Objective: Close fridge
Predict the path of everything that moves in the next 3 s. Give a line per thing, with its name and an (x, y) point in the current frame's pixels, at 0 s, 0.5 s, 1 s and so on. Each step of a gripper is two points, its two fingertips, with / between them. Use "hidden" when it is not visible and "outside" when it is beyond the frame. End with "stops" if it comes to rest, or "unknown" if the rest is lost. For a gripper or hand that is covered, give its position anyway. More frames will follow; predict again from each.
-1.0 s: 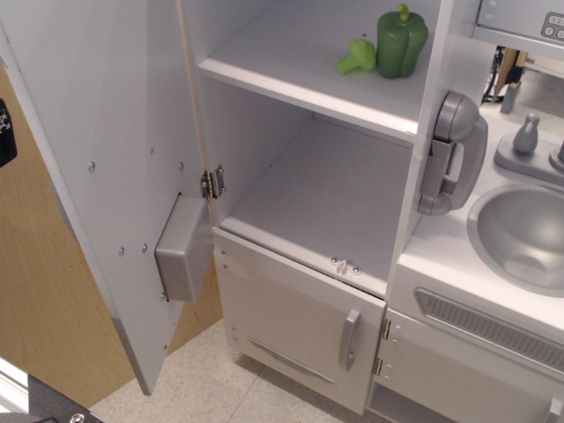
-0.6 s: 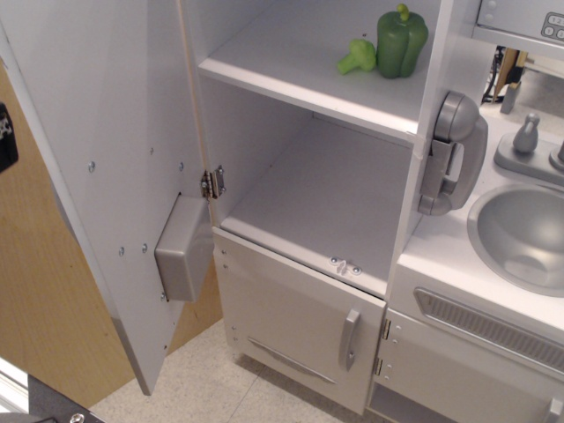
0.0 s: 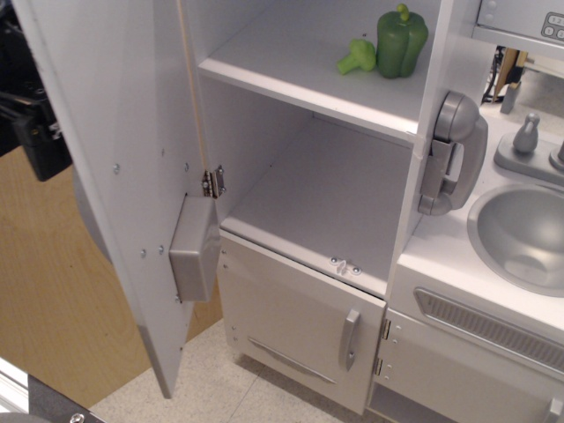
white fridge door with dispenser: (137, 152) (188, 160) (241, 159) (275, 155) (292, 147) (304, 137) (306, 133)
black robot gripper: (0, 156)/(43, 180) (73, 152)/(124, 170) (140, 137)/(195, 152) (186, 126)/(246, 139) (221, 121)/(280, 131) (248, 108)/(307, 117) (251, 101)/(311, 108)

